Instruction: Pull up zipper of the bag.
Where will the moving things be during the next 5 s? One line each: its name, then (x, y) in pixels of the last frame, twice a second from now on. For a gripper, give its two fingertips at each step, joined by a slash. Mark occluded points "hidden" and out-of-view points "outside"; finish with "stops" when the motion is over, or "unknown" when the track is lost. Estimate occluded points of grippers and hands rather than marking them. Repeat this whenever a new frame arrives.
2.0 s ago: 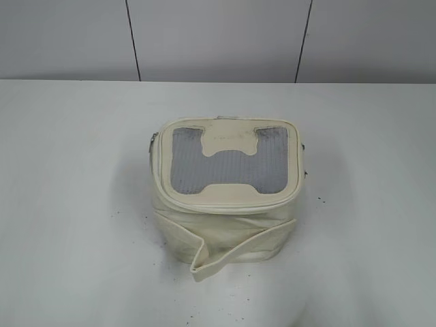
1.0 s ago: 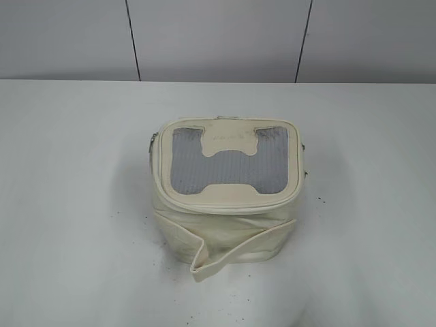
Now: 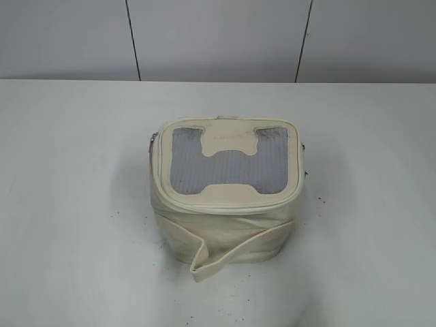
metal zipper pull with ring: (152, 144) (152, 144) (152, 144) (151, 147) (149, 150) (150, 149) (150, 147) (150, 150) (149, 152) (150, 160) (163, 204)
robot's left gripper: outside (10, 118)/(27, 114) (79, 116)/(93, 113) (116, 143)/(127, 144) (127, 147)/(139, 150) (114, 151)/(131, 159) (124, 143)/(137, 163) (144, 130)/(157, 155) (152, 154)/(153, 155) (140, 171)/(140, 171) (139, 219)/(139, 220)
robot's right gripper: outside (421, 85)/outside (287, 59)/(305, 49) (207, 94)/(218, 82) (197, 120)/(208, 109) (202, 120)/(203, 119) (203, 115)/(203, 115) stops

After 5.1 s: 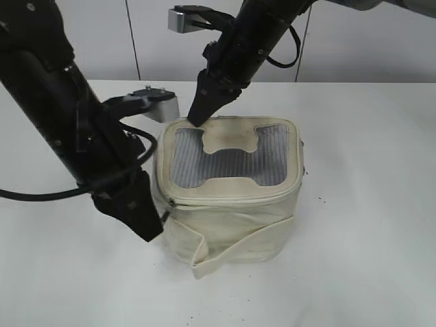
cream fabric bag with mesh lid: (228, 190) (234, 189) (237, 189) (235, 190) stops
metal zipper pull with ring: (166, 215) (231, 212) (253, 214) (248, 223) (248, 221) (249, 221) (250, 220) (251, 222) (250, 223) (250, 224) (246, 223)
metal zipper pull with ring: (302, 144) hidden hidden (309, 149) (309, 149) (309, 149) (308, 153) (307, 155) (309, 153) (311, 151) (296, 170)
robot's left gripper: (151, 231)/(151, 231) (249, 231)/(250, 232) (245, 233)/(250, 238) (204, 154)/(229, 181) (198, 69)/(223, 82) (247, 100)/(266, 112) (262, 123)/(272, 127) (266, 126)/(267, 127) stops
robot's right gripper: (204, 116)/(204, 115) (204, 115)/(204, 115) (204, 115)/(208, 114) (255, 75)/(276, 65) (340, 80)/(365, 75) (335, 159)/(350, 152) (322, 157)/(335, 148) (313, 164)/(326, 156) (295, 166)/(301, 160) (313, 156)/(313, 156) (331, 173)/(331, 173)

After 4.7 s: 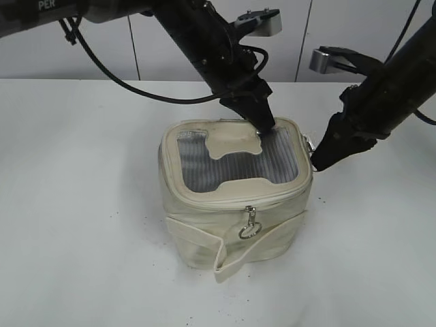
metal zipper pull with ring: (250, 224) (243, 223) (236, 221) (238, 221) (239, 223) (240, 225) stops
metal zipper pull with ring: (311, 150) (283, 186) (255, 223) (271, 220) (269, 223) (262, 227) stops
robot's left gripper: (267, 126)/(269, 127) (267, 127)/(269, 127) (267, 127)/(269, 128) (266, 124)/(270, 126) (223, 75)/(240, 84) outside outside outside stops
robot's right gripper: (319, 159)/(319, 159) (329, 200)/(329, 200) (245, 225)/(245, 225) (256, 216)/(275, 206) (354, 154)/(397, 147) outside outside stops

